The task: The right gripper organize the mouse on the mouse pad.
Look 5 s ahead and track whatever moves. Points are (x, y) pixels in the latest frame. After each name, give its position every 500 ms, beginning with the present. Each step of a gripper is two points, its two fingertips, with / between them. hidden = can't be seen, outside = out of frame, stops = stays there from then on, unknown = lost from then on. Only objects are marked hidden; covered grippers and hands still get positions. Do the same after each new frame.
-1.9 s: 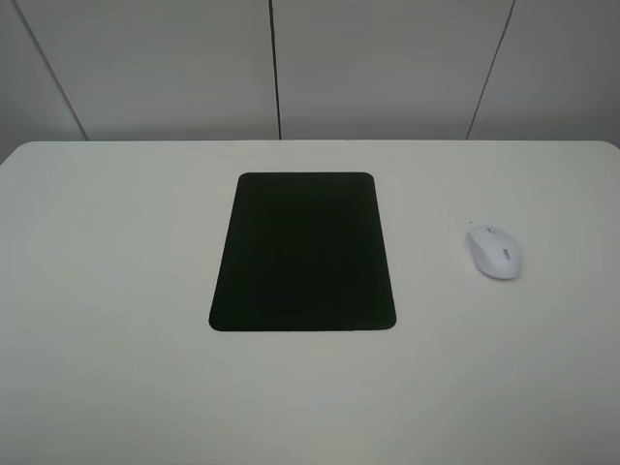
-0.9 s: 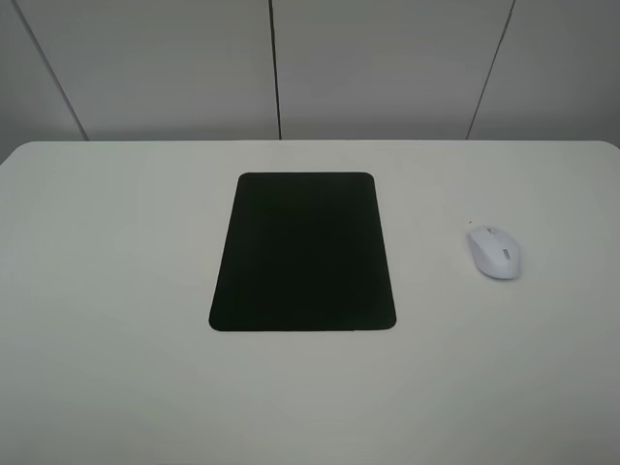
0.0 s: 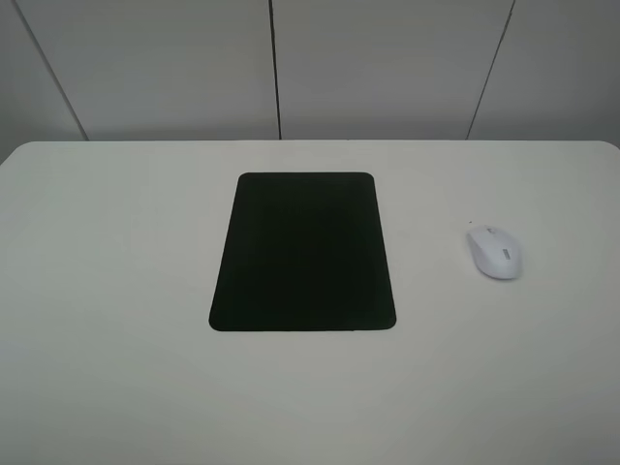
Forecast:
right gripper: outside outside (576, 162)/(618, 162) (512, 192)/(589, 193) (489, 217)/(557, 214) (476, 231)/(538, 228) (469, 248)/(529, 244) (467, 259)/(526, 254) (469, 260)/(525, 255) (471, 259)/(524, 253) (474, 258)/(524, 251)

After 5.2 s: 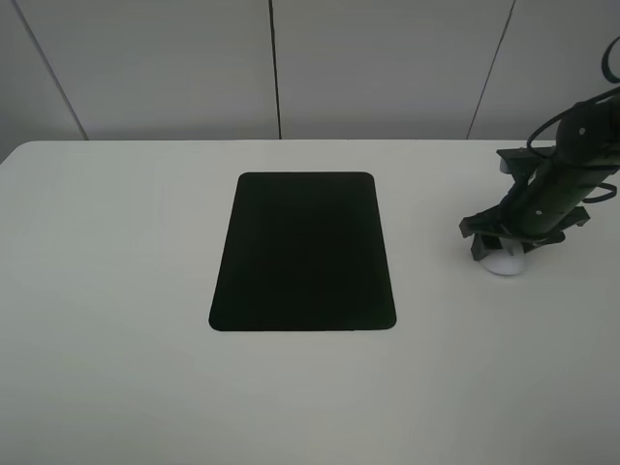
white computer mouse: (498, 249) (452, 221) (406, 194) (359, 176) (309, 201) (311, 220) (310, 226) stops
right gripper: (475, 258)/(523, 250) (429, 230)/(477, 223) (383, 202)/(430, 197) (336, 185)/(383, 181) (286, 210)/(332, 207) (289, 228)/(335, 225) (288, 232)/(334, 230) (285, 225)/(336, 222) (282, 215)/(339, 211) (278, 204)/(342, 201) (309, 178)/(368, 172)

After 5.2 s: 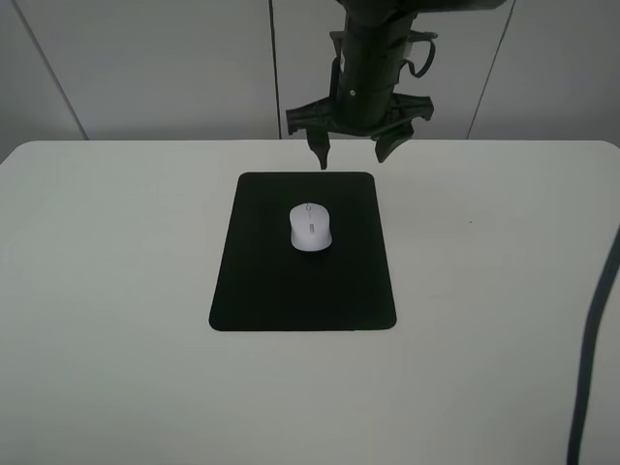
right gripper: (324, 168)/(380, 161) (455, 177)/(518, 179) (554, 167)/(590, 170) outside outside outside outside outside outside outside outside

